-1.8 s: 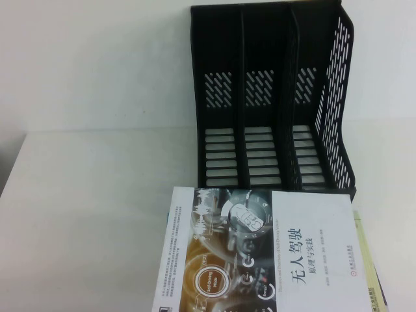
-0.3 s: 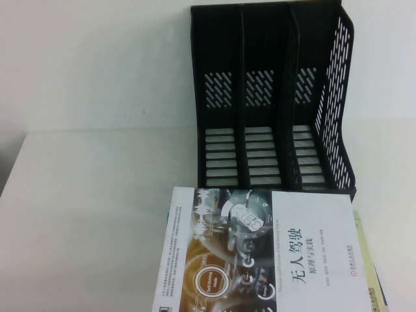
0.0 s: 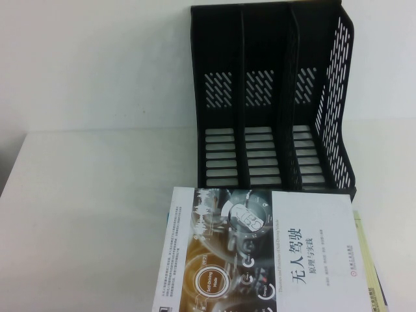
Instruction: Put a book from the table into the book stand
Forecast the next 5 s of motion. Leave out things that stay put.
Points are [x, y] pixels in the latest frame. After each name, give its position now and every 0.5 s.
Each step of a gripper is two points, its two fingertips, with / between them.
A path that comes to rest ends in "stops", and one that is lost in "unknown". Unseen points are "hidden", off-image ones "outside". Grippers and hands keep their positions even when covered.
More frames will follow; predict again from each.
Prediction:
white book with car dashboard cover: [261, 255] [261, 255] [261, 255] [261, 255] [261, 255] [261, 255] [261, 255] [261, 255] [248, 254] [240, 254] [224, 253]
robot's left gripper: outside outside outside outside outside outside [118, 204]/[118, 204] [106, 178]/[106, 178] [91, 200]/[91, 200] [110, 229]/[125, 208] [163, 255]/[182, 233]
robot's right gripper: outside outside outside outside outside outside outside [383, 251]/[383, 251] [345, 252]/[345, 252] [334, 251]/[334, 251] [323, 256]/[323, 256]

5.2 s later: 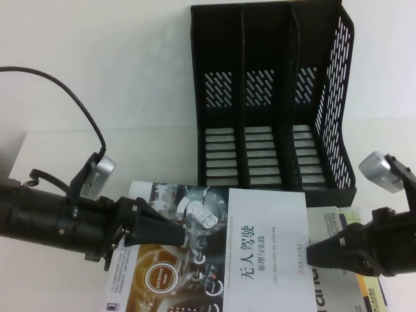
white book with car dashboard cover: [215, 252] [208, 240] [177, 112] [190, 86] [191, 103] [196, 118] [200, 113] [203, 109] stops
robot's left gripper: [167, 255]/[185, 236] [168, 226]/[172, 223] [140, 60]/[148, 57] [186, 48]/[194, 46] [182, 58]/[189, 57] [185, 87]/[197, 87] [162, 31]/[179, 31] outside [206, 144]/[207, 144] [184, 214]/[184, 214] [110, 213]/[110, 213]
robot's right gripper: [308, 258]/[308, 258] [310, 254]/[310, 254] [323, 240]/[324, 240] [330, 265]/[330, 265] [332, 273]/[332, 273] [332, 277]/[332, 277] [338, 259]/[339, 259] outside outside outside outside

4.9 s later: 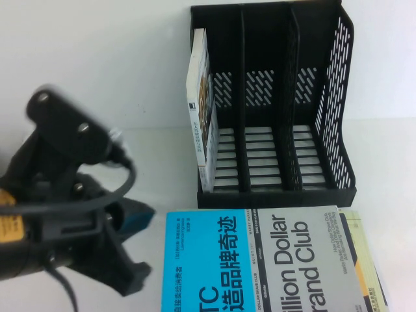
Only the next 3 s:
robot's left gripper: [143, 216]/[143, 216] outside outside stops

